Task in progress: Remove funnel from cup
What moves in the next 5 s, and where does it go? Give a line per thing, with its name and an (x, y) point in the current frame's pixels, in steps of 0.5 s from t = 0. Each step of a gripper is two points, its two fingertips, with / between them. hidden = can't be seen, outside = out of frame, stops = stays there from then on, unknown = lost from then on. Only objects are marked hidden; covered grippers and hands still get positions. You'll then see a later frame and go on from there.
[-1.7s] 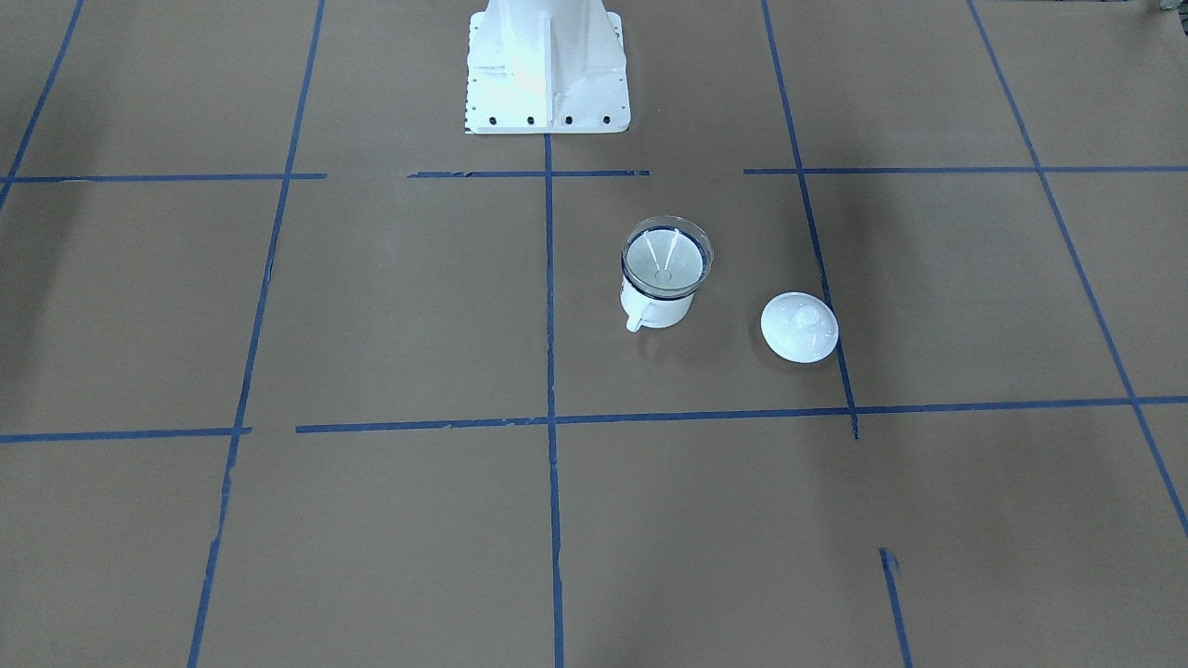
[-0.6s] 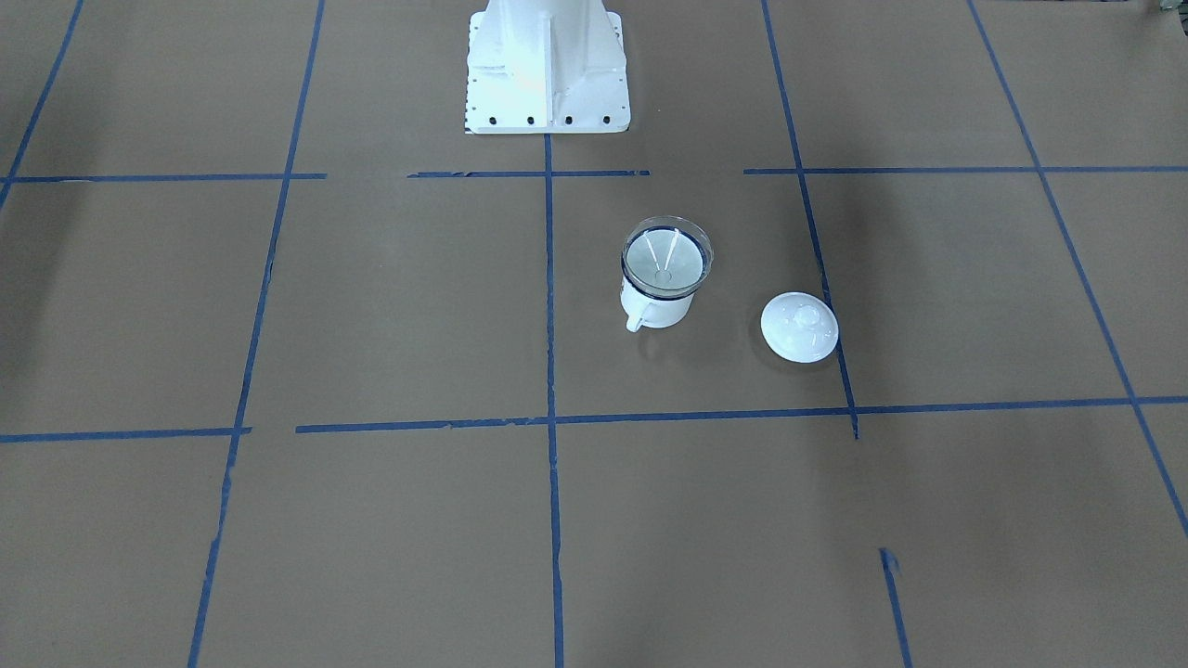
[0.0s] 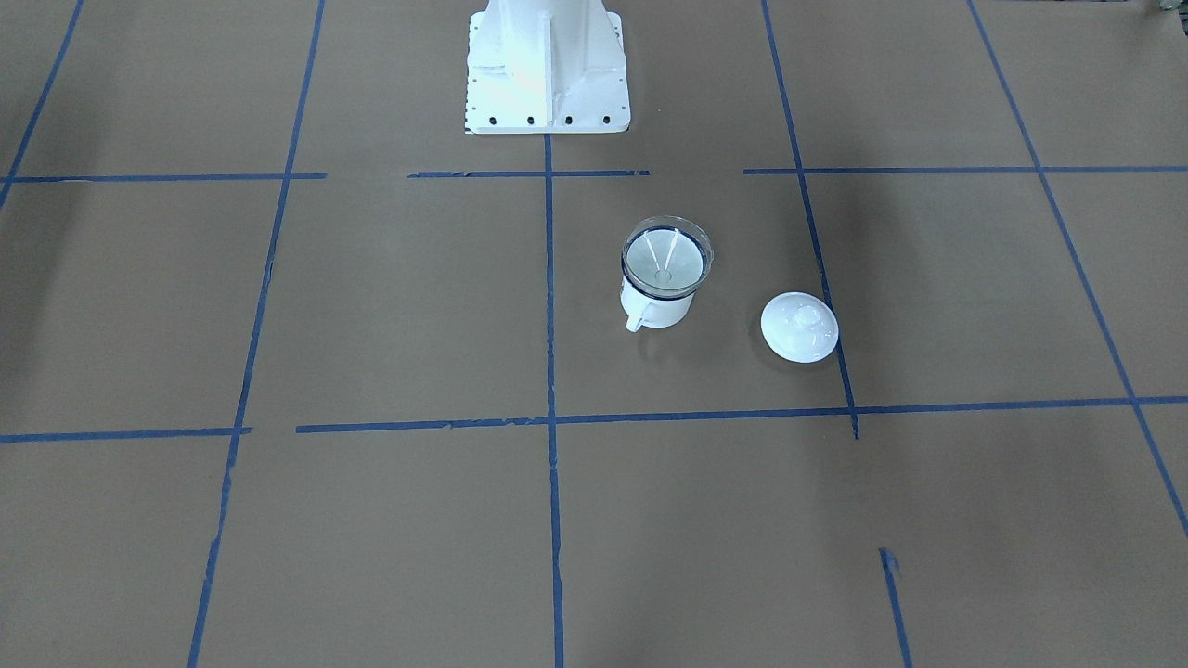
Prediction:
robot's left gripper: outside outside outside (1186, 227)/(1104, 224) (1006, 234)/(927, 227) (862, 244)/(784, 235) (784, 268)/(709, 260) (760, 271)/(690, 264) (741, 262)/(675, 255) (726, 270)/(685, 266) (710, 270)/(698, 268)

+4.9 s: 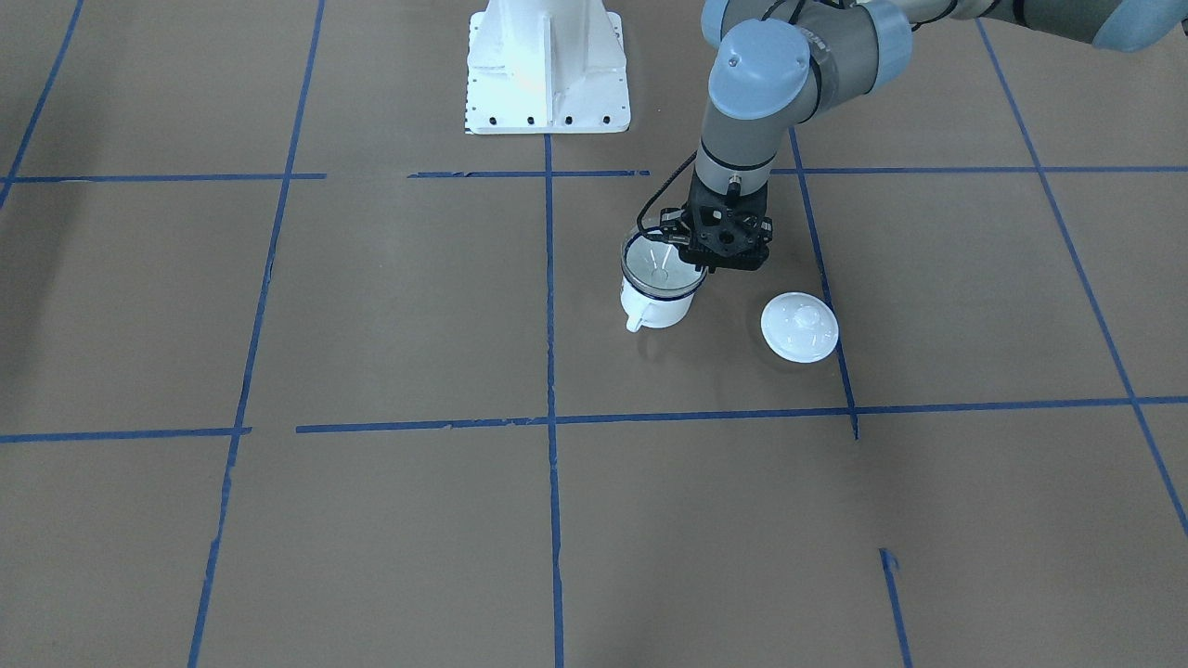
clear plastic funnel: (665, 265) (665, 264) (665, 262) (680, 245) (702, 229) (729, 311) (757, 392) (784, 474) stops
robot's left gripper: (711, 270)/(698, 268) (705, 268)/(701, 267) (706, 265)/(703, 265) (728, 260)/(725, 260) (752, 228)/(749, 227) (755, 254)/(752, 254) (775, 351)/(772, 351) (834, 465)/(831, 465) (826, 484)/(823, 484) (822, 470)/(819, 470) (829, 474)/(826, 474)

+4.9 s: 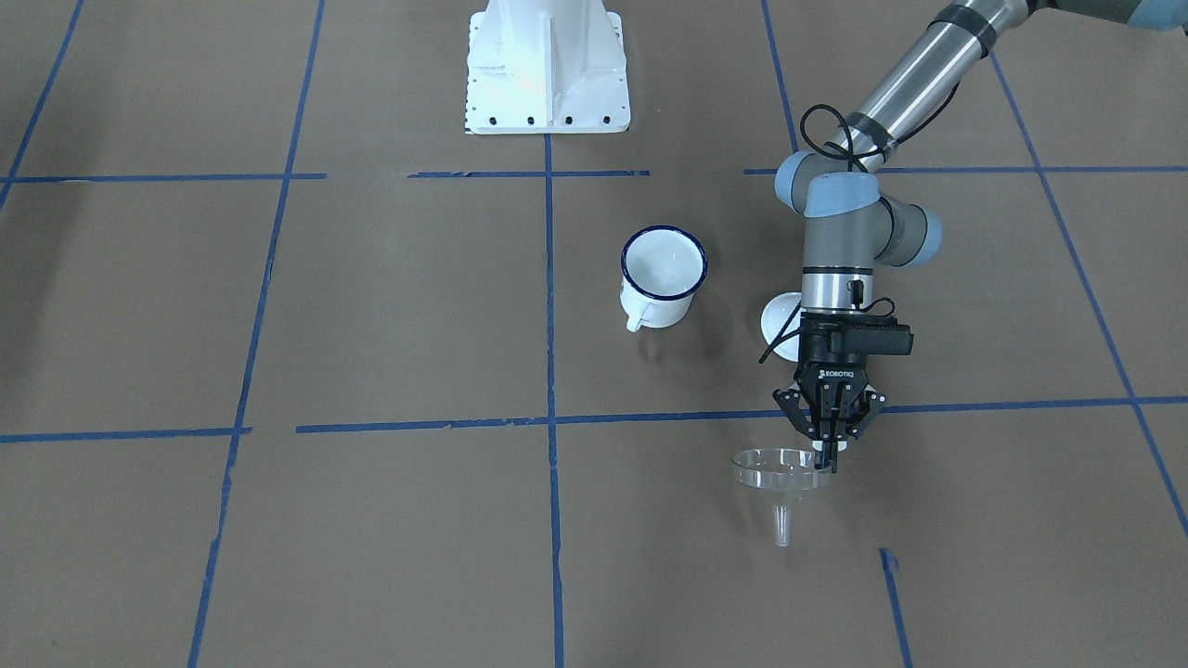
robot's left gripper: (827, 473)/(824, 473) (834, 477)/(831, 477) (840, 478)/(829, 478) (864, 468)/(796, 466) (868, 438)/(796, 424) (888, 361)/(823, 343) (861, 330)/(795, 320) (853, 346)/(790, 340) (844, 339)/(789, 333) (840, 336)/(790, 330) (834, 328)/(788, 323)

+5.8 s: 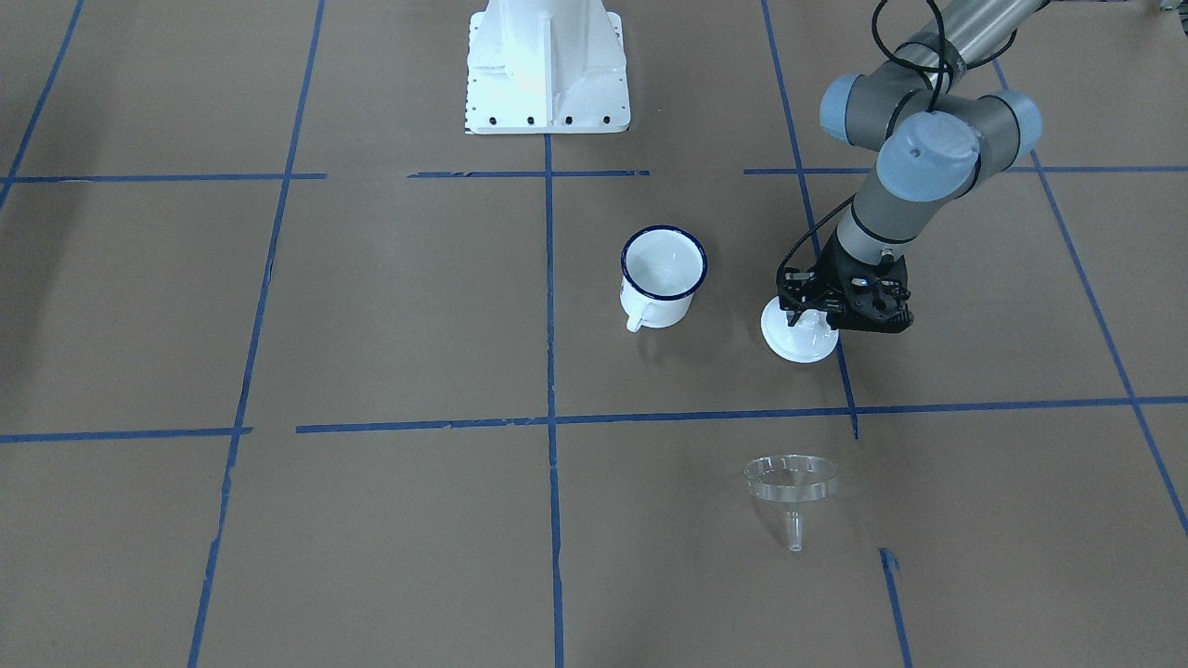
white round lid: (800, 327) (800, 327) (800, 326) (800, 306) (794, 279) (772, 246) (730, 248) (688, 251) (663, 253) stops
robot's left gripper: (830, 326)/(791, 322) (829, 325)/(790, 322) (823, 323)/(790, 320) (815, 317)/(792, 315) (823, 269)/(797, 268) (789, 230)/(761, 230) (713, 216)/(686, 218) (684, 236)/(658, 238) (682, 249)/(656, 251) stops

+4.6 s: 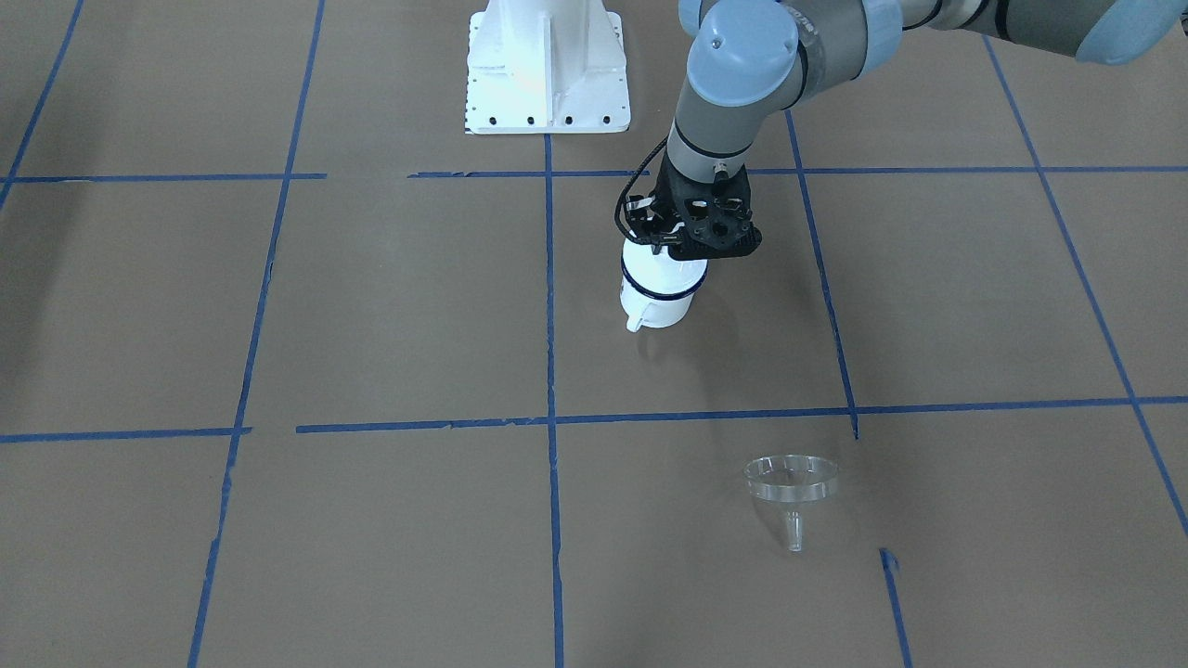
robot's left gripper: (682, 249)/(657, 251) (681, 250)/(655, 252) (699, 254)/(644, 257) (707, 250)/(639, 252) (755, 268)/(682, 265) (931, 329)/(844, 313) (1154, 351)/(1057, 332) outside/(1180, 305) outside outside outside

